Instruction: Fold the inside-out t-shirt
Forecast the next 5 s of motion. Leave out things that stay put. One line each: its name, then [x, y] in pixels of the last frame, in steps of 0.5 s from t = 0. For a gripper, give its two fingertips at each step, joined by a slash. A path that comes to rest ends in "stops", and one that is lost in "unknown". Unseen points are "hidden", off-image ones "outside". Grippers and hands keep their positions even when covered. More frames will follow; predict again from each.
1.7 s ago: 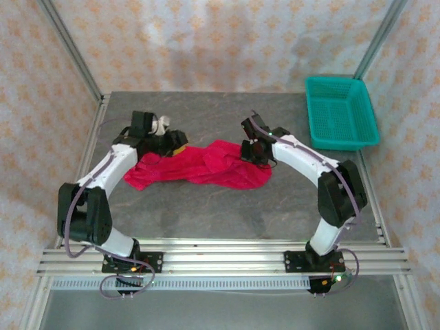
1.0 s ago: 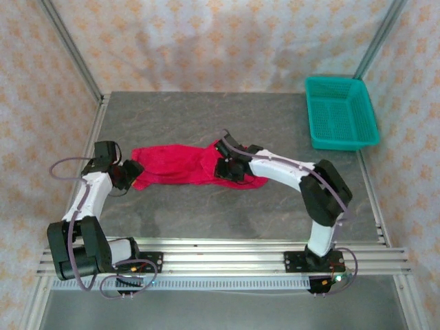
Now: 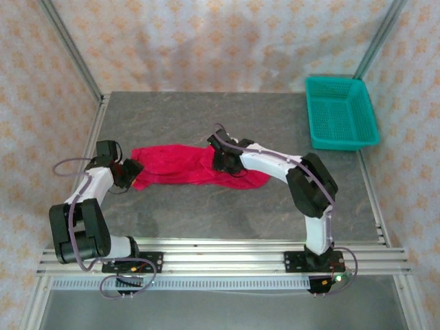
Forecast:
red t-shirt: [201, 166] [203, 165] [217, 164] [224, 163] [224, 164] [224, 163] [223, 154] [216, 135] [207, 119] [210, 138] [217, 165]
robot's left gripper: [134, 179]/[141, 170] [135, 174]/[137, 171] [132, 163]/[132, 163] [165, 169]/[174, 164] [172, 177]/[182, 175] [170, 176]/[170, 176] [152, 152]/[153, 152] [133, 88]/[133, 87] [118, 81]/[118, 81] [82, 68]/[82, 67] [141, 117]/[150, 108]
robot's right gripper: [217, 165]/[226, 167] [222, 158]/[223, 158] [245, 119]/[245, 119] [261, 153]/[261, 153] [262, 150]/[262, 151] [264, 149]/[264, 149] [273, 138]/[273, 138] [286, 86]/[286, 86] [296, 77]/[296, 77] [325, 66]/[325, 66] [273, 91]/[281, 102]

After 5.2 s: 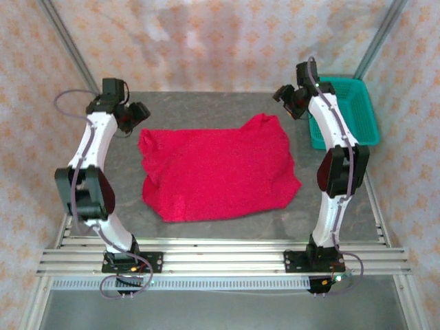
red t-shirt: [219, 172] [219, 172] [218, 171] [217, 168] [218, 163] [214, 167] [211, 171] [211, 171] [214, 169] [212, 173] [212, 173]
robot's left gripper: [135, 124]/[146, 115] [141, 189]/[152, 183] [144, 206]/[154, 201] [145, 185]/[146, 185] [130, 145]/[130, 144] [124, 125]/[124, 124] [151, 143]/[163, 139] [168, 181]/[175, 179] [137, 163]/[138, 163] [140, 159]/[153, 158] [155, 161]/[166, 158]
robot's right gripper: [276, 100]/[288, 111] [259, 170]/[273, 175] [245, 192]/[262, 198] [250, 180]/[251, 180] [271, 160]/[272, 161] [262, 145]/[262, 145] [258, 153]/[273, 159] [255, 175]/[263, 179] [294, 162]/[294, 162] [278, 171]/[291, 176] [258, 188]/[270, 193]

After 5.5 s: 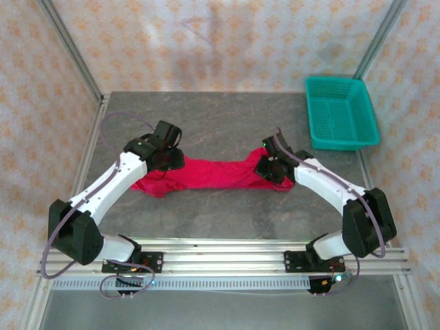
robot's left gripper: [171, 163]/[179, 162] [207, 157]/[219, 159] [227, 141]/[239, 146] [233, 152]/[235, 153] [232, 144]/[232, 144] [220, 142]/[224, 144] [222, 154]/[235, 157] [224, 159]/[224, 159] [216, 157]/[217, 157] [218, 160]/[218, 160] [221, 161]/[221, 161]
robot's right gripper: [261, 173]/[261, 173] [252, 137]/[259, 143] [270, 141]/[278, 147] [268, 146]/[274, 151] [249, 146]/[257, 153] [256, 159]/[257, 159] [256, 174]/[262, 178] [247, 149]/[254, 154] [238, 155]/[239, 157] [249, 130]/[249, 131] [263, 149]/[269, 154]

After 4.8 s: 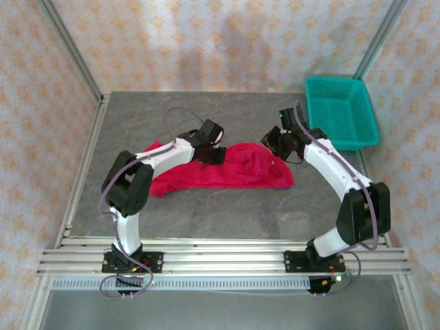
robot's left gripper: [220, 159]/[220, 160] [222, 160]/[222, 160] [221, 162]/[221, 162] [217, 159]/[218, 159] [218, 159]/[219, 159] [218, 160]/[218, 160] [217, 161]/[218, 161] [217, 162]/[218, 162] [216, 162]/[218, 162] [169, 150]/[180, 145] [145, 184]/[156, 177]
robot's right gripper: [264, 143]/[268, 147] [244, 160]/[250, 163] [237, 162]/[246, 166] [257, 144]/[258, 144] [271, 166]/[280, 171] [242, 167]/[246, 168] [237, 163]/[237, 164] [276, 142]/[277, 142] [247, 163]/[256, 169] [221, 170]/[232, 173] [232, 172]/[233, 172]

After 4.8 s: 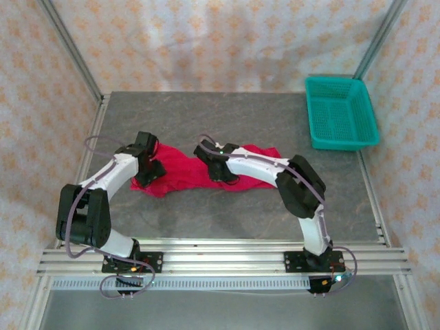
robot's left gripper: [149, 180]/[161, 174] [143, 184]/[153, 177] [144, 179]/[153, 172] [209, 170]/[221, 176] [241, 177]/[248, 191] [248, 178]/[252, 191] [250, 180]/[250, 180] [249, 167]/[249, 167] [241, 158]/[242, 159] stops
robot's right gripper: [219, 175]/[226, 175] [284, 155]/[284, 155] [274, 176]/[283, 179] [276, 173]/[285, 177] [284, 172]/[292, 178] [284, 171]/[292, 177] [283, 173]/[289, 177] [262, 191]/[263, 192] [271, 165]/[273, 166] [257, 168]/[269, 175] [255, 177]/[259, 179]

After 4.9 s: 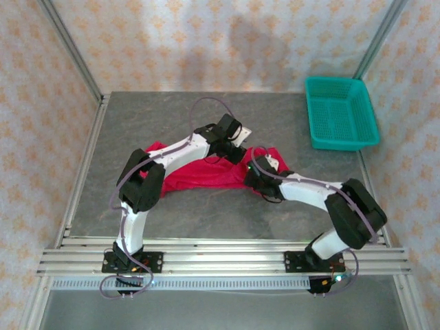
red t-shirt: [210, 172] [212, 171] [212, 171] [213, 171] [213, 171] [213, 171] [213, 171] [213, 170] [215, 168] [222, 167] [231, 165]
robot's left gripper: [241, 156]/[241, 156] [245, 157]/[246, 157] [256, 154]/[256, 154] [255, 152]/[255, 152] [253, 152]/[253, 152] [252, 153]/[253, 153] [252, 153]/[252, 153] [253, 152]/[253, 152] [219, 139]/[229, 140] [152, 165]/[164, 162] [147, 186]/[158, 180]
robot's right gripper: [250, 179]/[263, 184] [283, 161]/[284, 162] [285, 167]/[293, 171] [267, 165]/[269, 168] [263, 159]/[270, 166] [262, 157]/[268, 163] [263, 157]/[264, 157] [267, 154]/[267, 154] [263, 140]/[263, 140] [275, 130]/[275, 130] [288, 139]/[288, 139]

